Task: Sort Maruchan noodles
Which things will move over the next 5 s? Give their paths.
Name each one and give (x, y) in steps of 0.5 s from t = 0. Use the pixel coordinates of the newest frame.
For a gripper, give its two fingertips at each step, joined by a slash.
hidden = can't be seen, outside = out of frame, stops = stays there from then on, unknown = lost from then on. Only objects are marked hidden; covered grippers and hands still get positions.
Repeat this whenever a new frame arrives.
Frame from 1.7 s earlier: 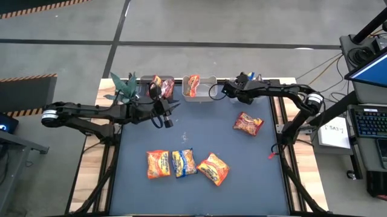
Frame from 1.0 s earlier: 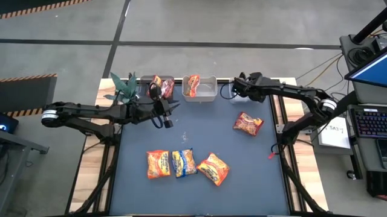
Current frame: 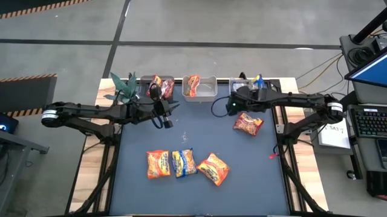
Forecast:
dark red noodle packet: (249, 124) (249, 124) (245, 123) (230, 122) (216, 121) (216, 121) (217, 121) (218, 121) stops
robot's left gripper: (178, 102)/(179, 103) (178, 102)/(179, 103) (178, 102)/(179, 103) (178, 102)/(179, 103) (178, 102)/(179, 104) (188, 115)/(189, 116) (196, 124)/(196, 125) (198, 118)/(200, 123) (202, 117)/(207, 122) (202, 117)/(207, 122) (204, 120)/(209, 123)
robot's right gripper: (237, 105)/(244, 102) (248, 122)/(249, 122) (241, 127)/(241, 127) (217, 116)/(217, 116) (218, 110)/(218, 110) (223, 120)/(223, 120) (225, 122)/(225, 122) (229, 122)/(229, 122) stops

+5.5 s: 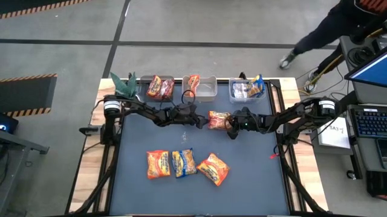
dark red noodle packet: (221, 121) (220, 121) (220, 121) (220, 121) (219, 121) (212, 116) (200, 106) (167, 78) (150, 70) (148, 78) (149, 86)
robot's left gripper: (205, 118)/(210, 121) (215, 122)/(219, 125) (215, 123)/(217, 124) (215, 123)/(217, 125) (215, 123)/(216, 125) (211, 120)/(212, 123) (199, 110)/(201, 113) (161, 78)/(164, 80) (148, 74)/(151, 76) (144, 78)/(146, 80) (144, 83)/(147, 86)
robot's right gripper: (228, 123)/(228, 123) (228, 123)/(228, 123) (227, 123)/(227, 122) (226, 122)/(228, 120) (226, 119)/(229, 115) (228, 113)/(231, 109) stops

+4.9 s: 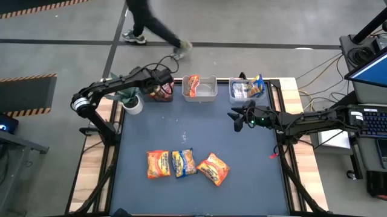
blue noodle packet: (184, 163) (184, 163) (184, 163) (184, 163) (184, 163) (184, 163) (184, 163) (184, 163) (184, 162) (184, 161) (185, 153)
robot's left gripper: (145, 82)/(147, 85) (146, 87)/(148, 89) (151, 87)/(153, 89) (147, 87)/(149, 89) (144, 85)/(148, 89) (142, 81)/(148, 87) (174, 119)/(173, 125) (179, 145)/(178, 147) (180, 156)/(180, 156) (183, 155)/(183, 155) (180, 150)/(180, 150)
robot's right gripper: (227, 113)/(230, 109) (227, 113)/(230, 109) (227, 113)/(230, 109) (227, 113)/(230, 109) (227, 113)/(230, 109) (227, 113)/(230, 109) (224, 115)/(226, 111) (222, 119)/(223, 116) (223, 133)/(223, 131) (223, 131)/(223, 129) (216, 136)/(216, 134)

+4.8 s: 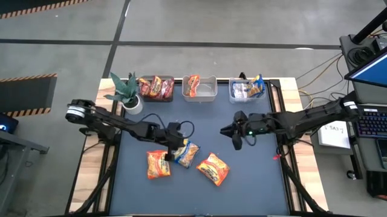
blue noodle packet: (186, 153) (185, 153) (184, 153) (184, 153) (183, 152) (183, 152) (183, 152) (188, 142) (203, 119) (239, 85) (245, 88)
robot's left gripper: (184, 145)/(184, 145) (175, 156)/(175, 156) (176, 156)/(176, 156) (173, 157)/(173, 157) (172, 157)/(172, 157) (173, 157)/(173, 157) (174, 156)/(174, 156) (170, 148)/(170, 148) (171, 128)/(171, 128) (173, 126)/(173, 126) (172, 119)/(172, 119)
robot's right gripper: (220, 133)/(221, 131) (207, 136)/(207, 135) (195, 145)/(198, 140) (191, 148)/(196, 141) (187, 152)/(191, 146) (185, 152)/(188, 149) (186, 151)/(187, 150) (188, 145)/(188, 144) (203, 121)/(204, 119) (240, 87)/(244, 85) (243, 85)/(246, 84)

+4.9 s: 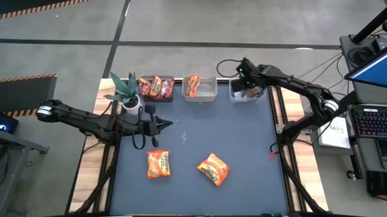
orange noodle packet: (213, 169) (213, 169) (213, 169) (213, 169) (213, 169) (213, 169) (213, 169) (212, 160) (210, 155) stops
robot's left gripper: (173, 122)/(173, 122) (171, 118)/(171, 118) (171, 118)/(171, 118) (171, 118)/(171, 118) (172, 117)/(172, 117) (174, 117)/(174, 117) (175, 118)/(175, 118) (175, 118)/(175, 118) (177, 121)/(177, 121) (190, 137)/(190, 137) (199, 150)/(199, 150)
robot's right gripper: (243, 84)/(247, 83) (243, 85)/(248, 83) (248, 84)/(254, 82) (241, 84)/(248, 82) (219, 123)/(222, 120) (218, 161)/(218, 160) (212, 166)/(212, 166) (210, 160)/(210, 160) (212, 136)/(212, 136) (226, 143)/(226, 143) (226, 148)/(229, 147)

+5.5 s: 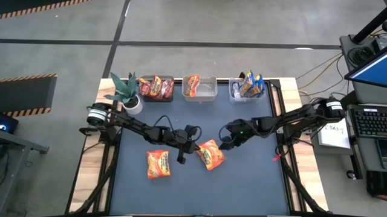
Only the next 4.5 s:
orange noodle packet: (210, 155) (210, 155) (209, 155) (208, 156) (207, 156) (206, 153) (205, 136) (207, 108) (214, 86) (212, 85)
robot's left gripper: (200, 149)/(200, 149) (199, 150)/(199, 150) (197, 150)/(197, 150) (197, 149)/(197, 149) (197, 149)/(197, 149) (192, 144)/(192, 144) (184, 124)/(184, 124) (175, 116)/(175, 116) stops
robot's right gripper: (219, 149)/(225, 147) (219, 148)/(225, 146) (211, 153)/(215, 150) (208, 155)/(211, 152) (208, 154)/(209, 153) (208, 150)/(209, 149) (206, 137)/(206, 136) (211, 102)/(213, 100) (213, 81)/(215, 80) (212, 80)/(214, 79)

